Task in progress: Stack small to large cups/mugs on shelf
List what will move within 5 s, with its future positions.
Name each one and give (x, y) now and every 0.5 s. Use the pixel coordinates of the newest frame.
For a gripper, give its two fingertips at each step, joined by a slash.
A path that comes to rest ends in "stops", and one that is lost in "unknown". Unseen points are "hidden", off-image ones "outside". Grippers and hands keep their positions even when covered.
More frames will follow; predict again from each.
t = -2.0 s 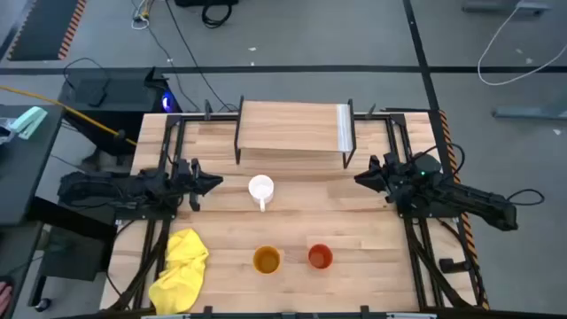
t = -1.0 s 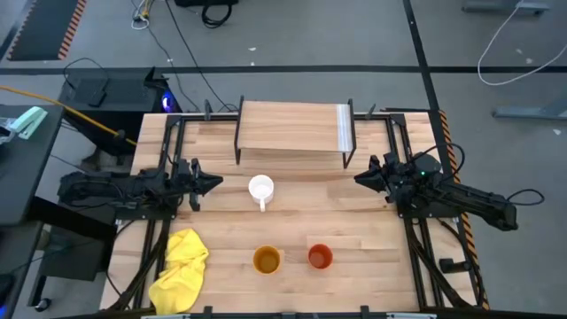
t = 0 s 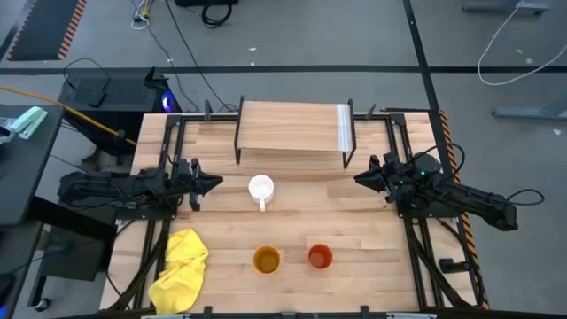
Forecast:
robot's left gripper: (223, 178)/(223, 179) (220, 173)/(220, 175) (215, 165)/(214, 165) (217, 168)/(217, 168) (220, 176)/(219, 177) (220, 179)/(219, 179) (230, 187)/(230, 187) stops
robot's right gripper: (355, 180)/(354, 177) (355, 180)/(354, 177) (358, 164)/(357, 164) (367, 157)/(364, 158) (381, 157)/(379, 157) (383, 181)/(382, 181) (382, 184)/(382, 184) (380, 186)/(379, 187) (386, 166)/(383, 166) (376, 181)/(377, 179) (361, 214)/(363, 212)

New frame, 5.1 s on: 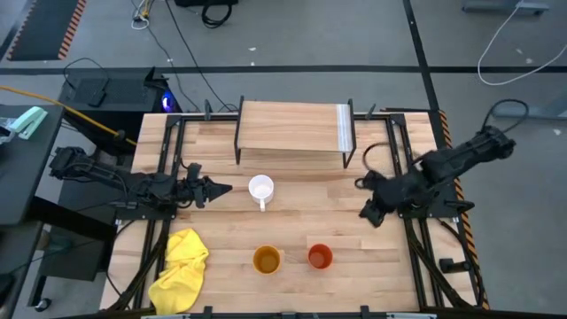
red-orange cup: (320, 257) (320, 257) (320, 257) (320, 257) (320, 257) (318, 258) (318, 258) (320, 254) (323, 246) (332, 220) (340, 180)
robot's right gripper: (360, 218)/(362, 216) (343, 245)/(345, 242) (333, 246)/(336, 243) (327, 249)/(330, 245) (327, 250)/(329, 247) (326, 253)/(328, 250) (325, 254)/(327, 251) (323, 250)/(324, 249) (325, 246)/(326, 246) (339, 212)/(340, 212) (350, 163)/(350, 163)

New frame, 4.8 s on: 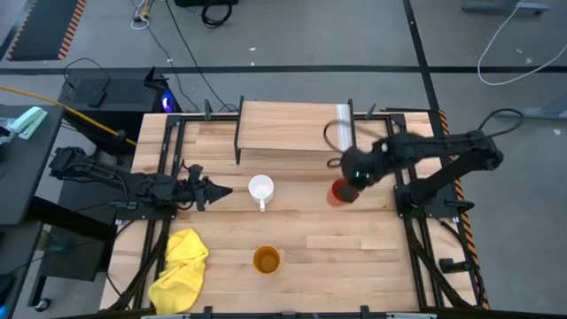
red-orange cup: (342, 192) (338, 155) (333, 118) (332, 114) (330, 116) (333, 125) (334, 127) (334, 127) (336, 129) stops
robot's right gripper: (349, 184)/(349, 184) (345, 123)/(345, 123) (341, 111)/(341, 111) (339, 107)/(339, 107) (338, 109)/(338, 109) (339, 119)/(339, 119) (340, 118)/(341, 118) (341, 118)/(341, 117) (341, 123)/(341, 123) (342, 121)/(343, 120) (341, 123)/(344, 119)

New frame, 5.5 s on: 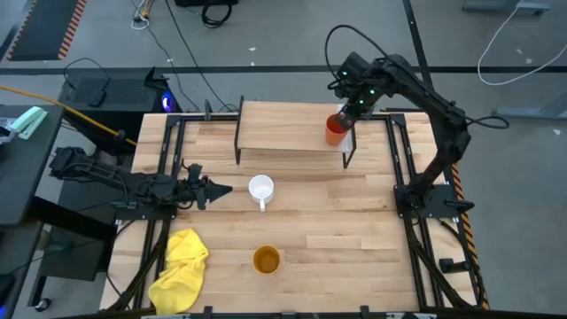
robot's left gripper: (232, 188)/(232, 188) (232, 188)/(232, 188) (232, 188)/(232, 188) (232, 188)/(232, 188) (232, 188)/(232, 188) (233, 205)/(233, 205) (234, 226)/(234, 226) (233, 235)/(234, 236) (238, 245)/(238, 246) (250, 253)/(250, 253) (264, 251)/(266, 253)
robot's right gripper: (345, 120)/(348, 116) (366, 114)/(370, 111) (381, 124)/(384, 122) (364, 165)/(366, 162) (351, 199)/(353, 196) (349, 213)/(351, 211) (348, 215)/(350, 213) (348, 215)/(350, 212) (349, 216)/(351, 213) (349, 215)/(351, 213) (353, 212)/(355, 209)

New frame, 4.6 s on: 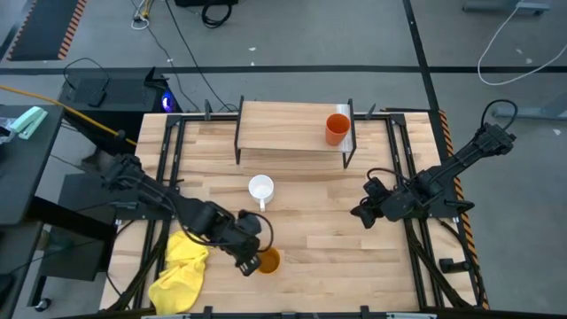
robot's left gripper: (250, 251)/(251, 251) (264, 251)/(267, 253) (261, 249)/(263, 251) (262, 247)/(264, 249) (257, 248)/(258, 250) (259, 248)/(260, 249) (258, 246)/(260, 248) (261, 246)/(261, 247) (258, 243)/(261, 246) (259, 245)/(261, 248) (260, 248)/(261, 249)

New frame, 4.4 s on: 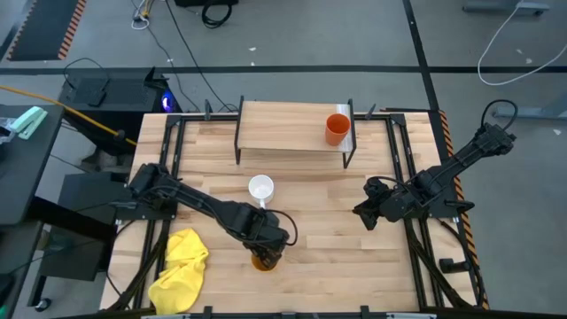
mustard yellow cup: (264, 257) (266, 256) (268, 254) (272, 246) (274, 200) (273, 150) (267, 127) (263, 115) (262, 120) (260, 124) (261, 125)
robot's left gripper: (259, 245)/(261, 248) (260, 247)/(262, 250) (261, 248)/(261, 249) (265, 235)/(265, 235) (268, 191)/(268, 191) (264, 140)/(264, 140) (253, 112)/(253, 112) (251, 109)/(251, 109) (250, 119)/(250, 119) stops

